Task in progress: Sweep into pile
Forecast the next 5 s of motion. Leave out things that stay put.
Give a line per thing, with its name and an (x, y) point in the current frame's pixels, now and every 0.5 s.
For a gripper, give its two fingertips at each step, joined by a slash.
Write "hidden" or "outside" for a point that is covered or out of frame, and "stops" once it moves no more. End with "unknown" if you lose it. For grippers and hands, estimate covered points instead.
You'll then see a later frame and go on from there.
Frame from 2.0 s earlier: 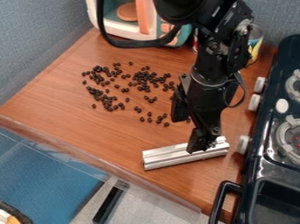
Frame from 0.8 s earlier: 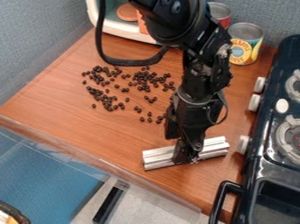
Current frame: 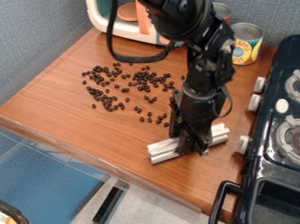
silver metal bar: (188, 144) (195, 126) (190, 118) (167, 109) (142, 106) (122, 97) (127, 91) (164, 85) (189, 88) (195, 87) (166, 75)
dark coffee beans: (130, 90) (130, 90) (130, 90) (128, 89) (126, 87) stops
black robot gripper: (174, 137)/(182, 153) (182, 122)/(193, 135) (181, 116)/(195, 127) (157, 109)/(171, 117) (131, 105)/(144, 111) (110, 97)/(124, 103) (115, 92)/(131, 97) (152, 86)/(169, 91) (179, 91)/(195, 96) (186, 91)/(203, 94) (159, 80)/(176, 79)

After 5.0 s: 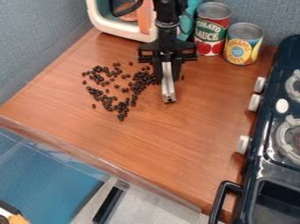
silver metal bar: (166, 75) (163, 60) (200, 52) (200, 77) (183, 76) (157, 78) (135, 81) (110, 85) (107, 76) (125, 66) (139, 59)
dark coffee beans: (124, 87) (124, 87) (124, 87) (124, 87) (123, 87) (120, 88) (111, 89) (100, 91) (98, 92) stops
black robot gripper: (159, 80)/(176, 79) (155, 66)/(172, 65) (191, 57)/(209, 57) (192, 82)/(208, 83) (176, 83)/(192, 82) (151, 85)/(167, 84) (128, 89)/(144, 87) (102, 91)/(119, 90) (99, 83)/(117, 82) (118, 73)/(136, 71) (133, 68)/(149, 65)

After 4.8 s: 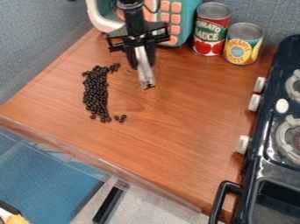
silver metal bar: (142, 60) (136, 59) (129, 59) (122, 61) (124, 62) (129, 62) (133, 63) (126, 67) (113, 75) (116, 78) (146, 86)
black robot gripper: (135, 68)/(152, 65) (130, 67)/(146, 63) (124, 67)/(139, 63) (117, 69)/(132, 65) (119, 70)/(134, 66) (123, 70)/(138, 67) (127, 71)/(142, 67) (121, 75)/(136, 72) (107, 82)/(123, 79) (109, 85)/(126, 82) (138, 92)/(156, 91)

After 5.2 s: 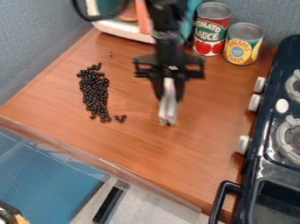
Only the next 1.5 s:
silver metal bar: (169, 94) (167, 105) (139, 105) (116, 100)
black robot gripper: (160, 99)/(179, 100) (156, 106)/(171, 112) (127, 105)/(141, 111) (104, 102)/(119, 107)

